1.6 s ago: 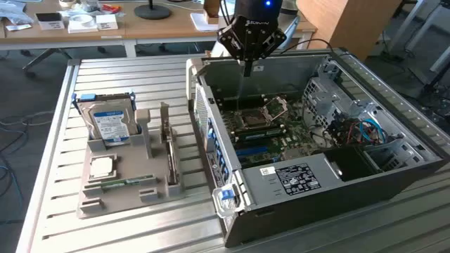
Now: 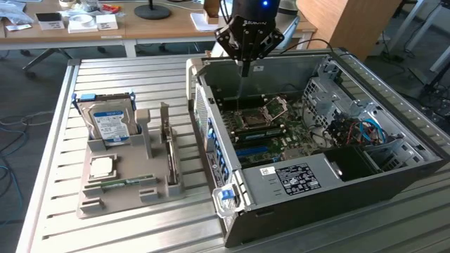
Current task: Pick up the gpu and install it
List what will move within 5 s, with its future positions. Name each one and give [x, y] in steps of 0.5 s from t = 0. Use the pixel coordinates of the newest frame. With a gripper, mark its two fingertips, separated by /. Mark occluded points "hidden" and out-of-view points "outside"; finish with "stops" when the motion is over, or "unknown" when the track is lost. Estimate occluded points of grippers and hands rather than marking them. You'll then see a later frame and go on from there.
gripper: [242, 74]/[242, 74] [239, 74]/[239, 74] [234, 75]/[234, 75] [226, 76]/[226, 76] [219, 76]/[219, 76] [213, 77]/[213, 77] [208, 77]/[207, 77] [203, 78]/[202, 78] [197, 78]/[197, 78] [192, 79]/[192, 79] [189, 79]/[188, 79]

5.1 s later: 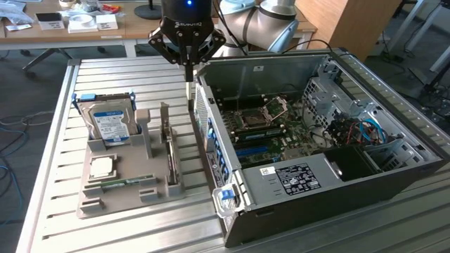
gripper: [188, 79]/[188, 79] [188, 79]/[188, 79] [188, 79]/[188, 79] [186, 80]/[186, 80] [182, 80]/[182, 80] [177, 81]/[177, 81] [172, 81]/[172, 81] [170, 82]/[169, 82] [168, 84]/[168, 84] [168, 88]/[167, 88] [167, 92]/[166, 92]

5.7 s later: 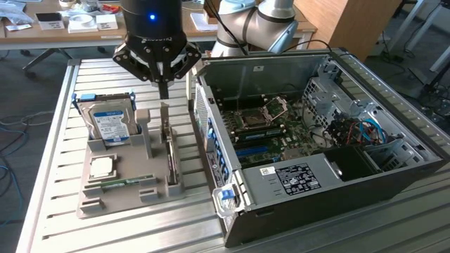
gripper: [164, 97]/[164, 97] [163, 100]/[162, 100] [161, 103]/[161, 103] [160, 104]/[160, 104] [160, 104]/[160, 104] [160, 104]/[160, 104] [161, 104]/[158, 104] [167, 103]/[152, 104] [169, 103]/[150, 104] [169, 106]/[151, 107] [170, 109]/[151, 111]

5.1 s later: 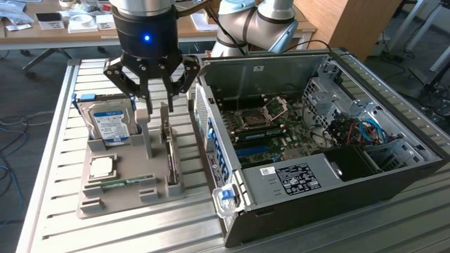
gripper: [170, 110]/[151, 112] [170, 114]/[152, 115] [170, 117]/[152, 118] [171, 120]/[153, 122] [171, 123]/[154, 125] [171, 124]/[154, 126] [171, 124]/[154, 126] [171, 124]/[154, 126] [172, 126]/[154, 128] stops

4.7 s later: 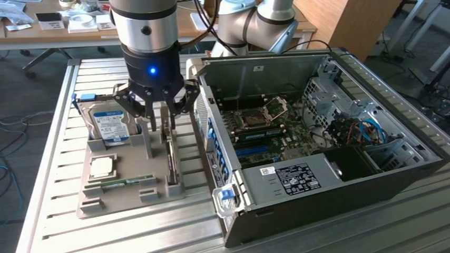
gripper: [173, 126]/[155, 128] [173, 129]/[156, 131] [173, 132]/[157, 134] [174, 135]/[157, 137] [174, 137]/[157, 138] [174, 137]/[158, 139] [175, 140]/[159, 141] [175, 141]/[159, 143] [175, 144]/[159, 146] stops

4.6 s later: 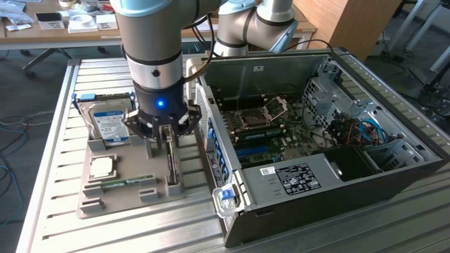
gripper: [176, 145]/[161, 146] [177, 147]/[162, 148] [178, 148]/[163, 150] [178, 149]/[163, 151] [178, 151]/[163, 153] [178, 153]/[163, 154] stops

